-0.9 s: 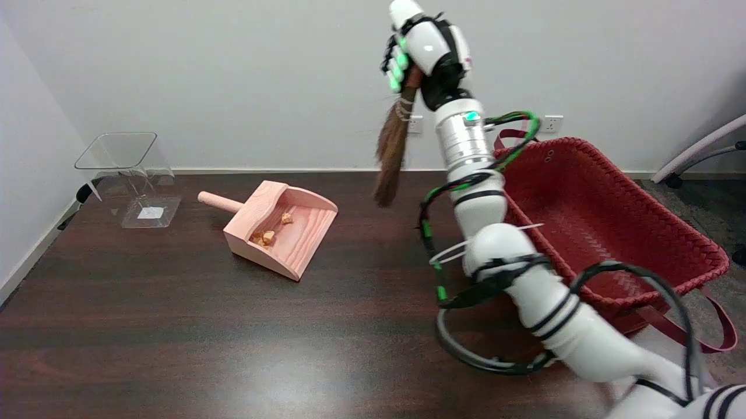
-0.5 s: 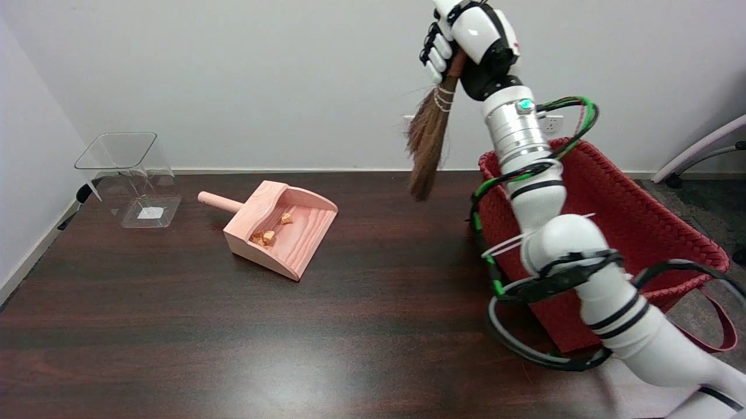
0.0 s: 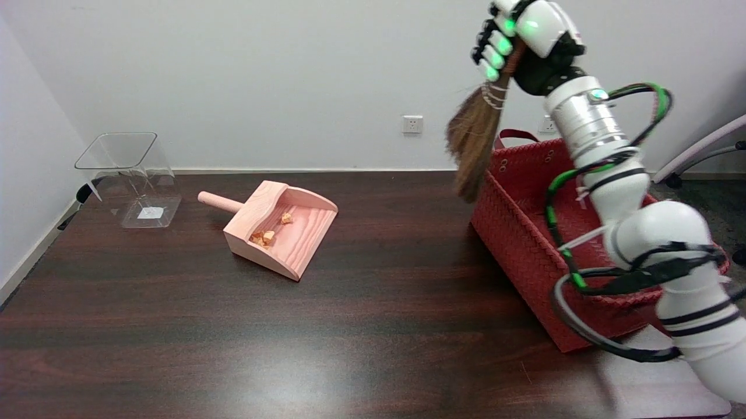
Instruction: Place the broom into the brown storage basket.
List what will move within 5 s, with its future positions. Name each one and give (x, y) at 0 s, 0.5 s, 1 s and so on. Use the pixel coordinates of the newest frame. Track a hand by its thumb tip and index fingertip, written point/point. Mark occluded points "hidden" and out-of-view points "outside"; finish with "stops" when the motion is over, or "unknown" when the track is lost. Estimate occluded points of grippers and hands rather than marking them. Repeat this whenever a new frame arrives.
brown straw hand broom: (480, 127) (544, 135) (563, 150) (571, 175) (565, 196) (555, 209) (542, 216) (536, 219) (541, 230) stops
right robot hand: (499, 0)/(498, 17) (577, 0)/(577, 20) (586, 8)/(587, 34) (561, 54)/(565, 76) (531, 90)/(541, 112) (511, 114)/(523, 135) (490, 128)/(504, 150) (479, 135)/(484, 147) (480, 151)/(455, 125) (478, 126)/(483, 100) (522, 100)/(523, 78)

